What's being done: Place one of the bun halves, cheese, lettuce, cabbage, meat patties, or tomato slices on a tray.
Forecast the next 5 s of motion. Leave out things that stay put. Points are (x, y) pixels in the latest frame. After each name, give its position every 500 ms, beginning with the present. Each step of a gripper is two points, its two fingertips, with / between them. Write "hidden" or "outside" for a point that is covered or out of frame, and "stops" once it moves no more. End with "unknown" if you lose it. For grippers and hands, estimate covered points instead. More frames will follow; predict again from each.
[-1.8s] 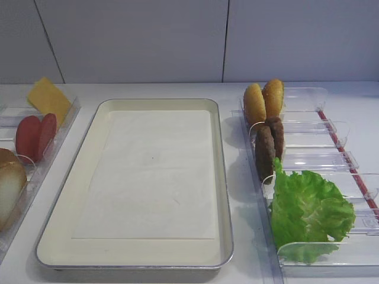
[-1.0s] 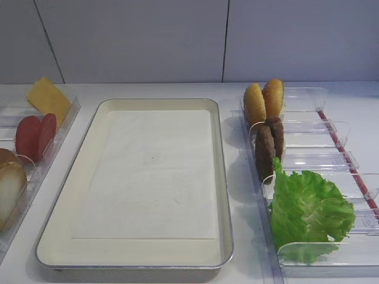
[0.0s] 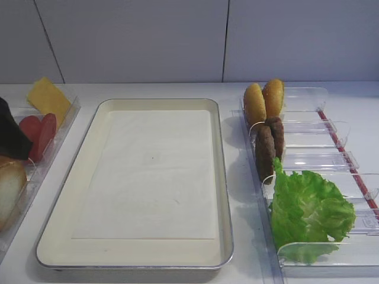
toasted bun half: (6, 196) (6, 196) (6, 196) (6, 196) (6, 195) (7, 191) (30, 172) (90, 154) (144, 174) (161, 185) (156, 190)
robot's left gripper: outside/(19, 154) outside/(27, 173) outside/(30, 182) outside/(27, 189) outside/(10, 190) outside/(7, 187) outside (78, 129)/(86, 125) (145, 176)/(152, 173) (153, 181)/(160, 178) (141, 191)/(149, 190)

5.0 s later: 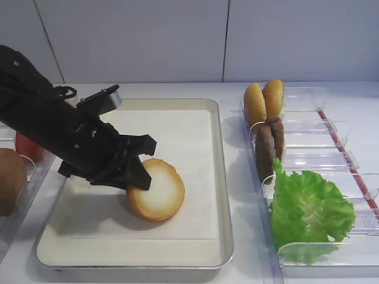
toasted bun half: (155, 190) (153, 195) (151, 201) stops
robot's left gripper: (140, 192)/(148, 190) (123, 201)/(153, 197) (118, 181)/(148, 182) (62, 127)/(97, 135) (54, 114)/(90, 123) outside/(32, 32) outside outside stops

